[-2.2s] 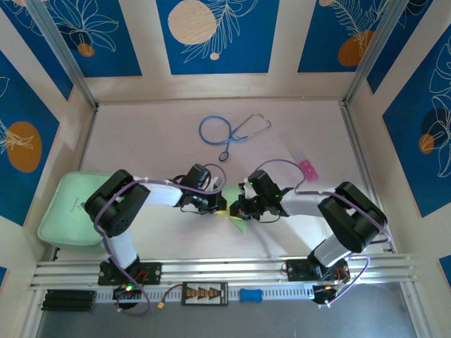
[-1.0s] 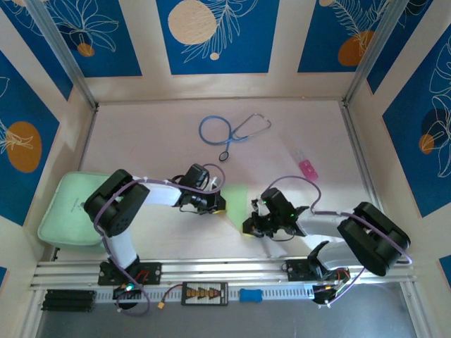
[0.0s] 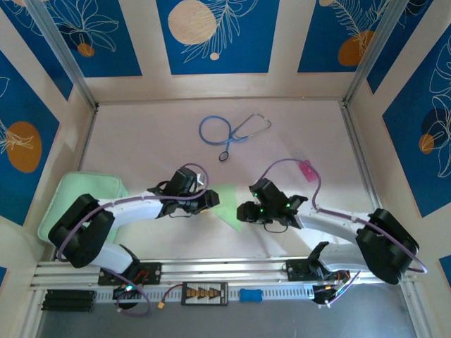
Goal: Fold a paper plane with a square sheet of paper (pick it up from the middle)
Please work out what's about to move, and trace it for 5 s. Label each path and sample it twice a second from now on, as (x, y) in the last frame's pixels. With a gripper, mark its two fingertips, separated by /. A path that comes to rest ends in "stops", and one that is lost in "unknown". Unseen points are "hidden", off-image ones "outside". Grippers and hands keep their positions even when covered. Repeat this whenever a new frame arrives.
robot's left gripper: (210, 206)/(218, 202) (204, 204)/(213, 199) (204, 204)/(213, 199) (206, 202)/(216, 195) (212, 199)/(219, 193) (216, 194)/(221, 190) (219, 192)/(220, 191) (216, 196)/(216, 196) stops
robot's right gripper: (240, 214)/(249, 215) (235, 207)/(241, 208) (234, 206)/(237, 207) (236, 204)/(237, 204) (237, 205)/(238, 205) (239, 202)/(246, 204) (242, 214)/(253, 211) (248, 207)/(262, 204) (244, 214)/(255, 209) (240, 223)/(247, 215) (234, 223)/(240, 216)

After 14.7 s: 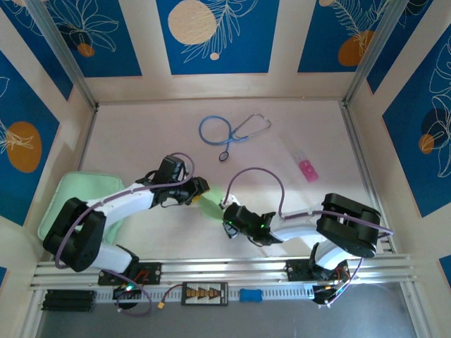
robot's left gripper: (201, 195)/(208, 189) (201, 194)/(206, 190) (204, 195)/(205, 194) (210, 196)/(211, 195) (212, 198)/(213, 197) (213, 200)/(214, 199) stops

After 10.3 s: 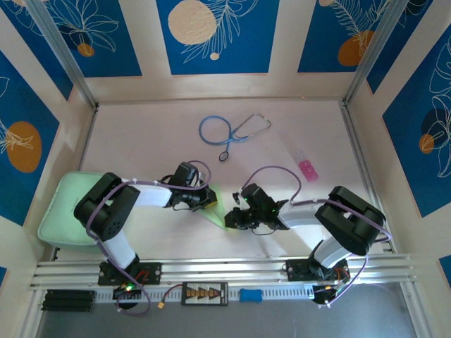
robot's right gripper: (225, 223)/(227, 223) (227, 226)/(228, 226) (228, 226)/(231, 227) (219, 212)/(225, 213) (221, 215)/(224, 215) (223, 220)/(224, 220) (224, 222)/(225, 223) (224, 222)/(225, 222) (224, 225)/(225, 225) (225, 227)/(226, 227) (225, 228)/(227, 228)

